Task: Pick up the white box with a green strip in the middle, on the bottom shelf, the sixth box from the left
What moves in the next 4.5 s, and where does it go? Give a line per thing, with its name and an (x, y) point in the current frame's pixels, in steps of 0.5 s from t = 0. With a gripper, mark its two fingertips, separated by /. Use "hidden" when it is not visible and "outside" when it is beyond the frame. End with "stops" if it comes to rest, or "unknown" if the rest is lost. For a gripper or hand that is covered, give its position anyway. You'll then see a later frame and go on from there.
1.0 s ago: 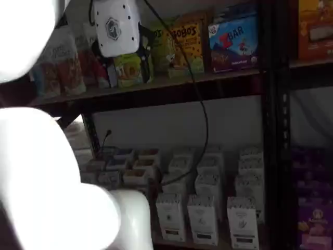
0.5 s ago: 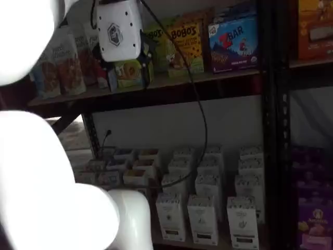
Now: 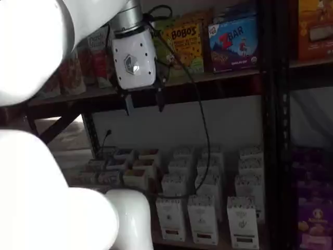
gripper: (132, 109)/(161, 106) (148, 136)/(176, 133) (160, 160)/(187, 159) (171, 178)/(197, 177) (178, 190)/(202, 191) (180, 200)/(204, 202) (184, 211)/(207, 212) (188, 215)/(210, 216) (198, 212)/(220, 213) (209, 207)/(231, 207)

